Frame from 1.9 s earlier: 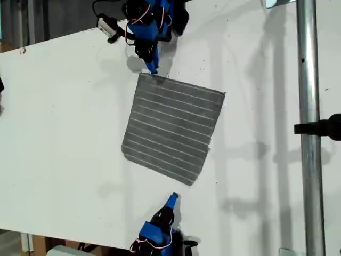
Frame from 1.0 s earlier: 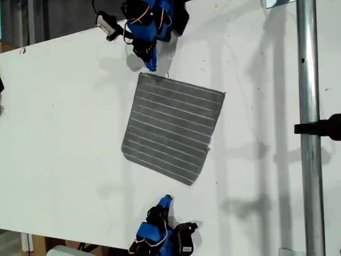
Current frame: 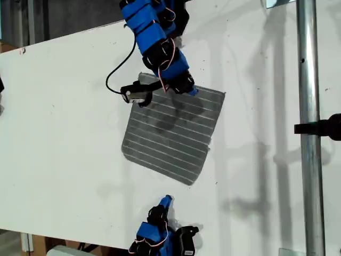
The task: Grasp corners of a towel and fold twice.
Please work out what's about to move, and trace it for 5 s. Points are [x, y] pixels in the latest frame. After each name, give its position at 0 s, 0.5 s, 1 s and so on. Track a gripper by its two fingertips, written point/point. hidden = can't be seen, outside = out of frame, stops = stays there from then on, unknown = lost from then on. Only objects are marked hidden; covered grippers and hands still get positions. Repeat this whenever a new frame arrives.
robot's left gripper: [169, 197]/[169, 197] [169, 197]/[169, 197] [169, 197]/[169, 197] [169, 197]/[169, 197] [160, 194]/[160, 194] [164, 187]/[164, 187] [174, 183]/[187, 178] [186, 176]/[201, 170] [184, 174]/[192, 170] [182, 173]/[182, 173] [177, 181]/[195, 172]
robot's right gripper: [194, 95]/[193, 93] [200, 90]/[192, 75] [206, 91]/[199, 77] [211, 101]/[210, 99] [210, 103]/[210, 102] [207, 107]/[206, 107] [207, 108]/[207, 108] [208, 107]/[208, 107] [208, 107]/[208, 107] stops

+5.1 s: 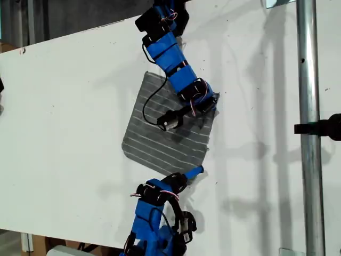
gray striped towel: [170, 127] [170, 127] [169, 126] [170, 127] [170, 128] [167, 128] [159, 123] [148, 117] [153, 122] stops
robot's left gripper: [177, 184]/[198, 174] [179, 185]/[198, 175] [181, 183]/[183, 182] [181, 182]/[182, 182] [192, 187]/[193, 187] [165, 174]/[165, 173] [132, 160]/[132, 160] [125, 158]/[125, 158] [139, 165]/[142, 162] [144, 172]/[154, 161] [137, 183]/[144, 175]
robot's right gripper: [211, 106]/[210, 106] [211, 106]/[211, 106] [213, 106]/[212, 105] [214, 108]/[213, 107] [229, 111]/[229, 110] [187, 84]/[187, 84] [159, 73]/[159, 73] [135, 70]/[135, 69] [162, 76]/[162, 75] [166, 77]/[167, 66] [161, 62]/[165, 50]

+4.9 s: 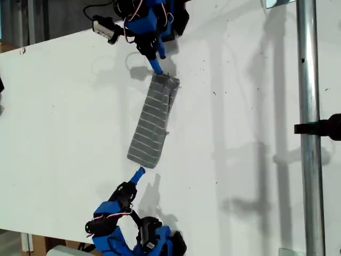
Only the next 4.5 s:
gray striped towel: [153, 122] [153, 122] [153, 122] [154, 125] [164, 107] [163, 115] [162, 121] stops
robot's left gripper: [136, 180]/[143, 172] [150, 191]/[155, 186] [154, 192]/[157, 189] [153, 196]/[156, 194] [154, 197]/[157, 195] [154, 197]/[157, 194] [155, 196]/[157, 194] [156, 192]/[157, 191] [168, 193]/[168, 191] [169, 196]/[170, 195]
robot's right gripper: [161, 62]/[164, 50] [167, 65]/[173, 47] [167, 80]/[174, 62] [164, 92]/[165, 89] [170, 73]/[170, 72] [155, 111]/[155, 111] [130, 122]/[133, 117] [142, 87]/[142, 87] [160, 68]/[161, 66] [157, 67]/[158, 64]

